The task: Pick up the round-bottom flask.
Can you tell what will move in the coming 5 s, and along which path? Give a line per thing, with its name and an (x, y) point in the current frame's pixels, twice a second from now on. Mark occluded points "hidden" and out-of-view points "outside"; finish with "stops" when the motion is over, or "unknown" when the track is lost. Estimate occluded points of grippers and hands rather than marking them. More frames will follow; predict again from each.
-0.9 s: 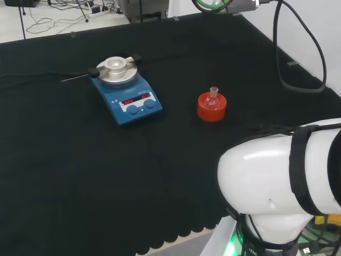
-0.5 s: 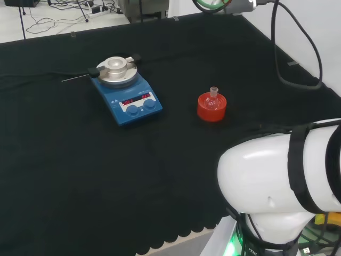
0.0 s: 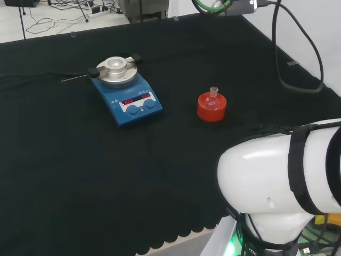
robot's hand: outside outside outside (217, 16) (219, 39) (219, 56) (223, 65) (222, 74) (217, 82) (216, 87) (214, 90)

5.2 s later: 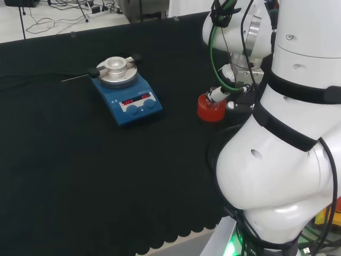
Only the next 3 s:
glass round-bottom flask: (212, 99) (212, 99) (212, 99) (212, 98) (211, 95) (208, 86) (206, 81)
robot's hand: (213, 90) (214, 92) (214, 93) (216, 93) (215, 91) (209, 83) (205, 70)

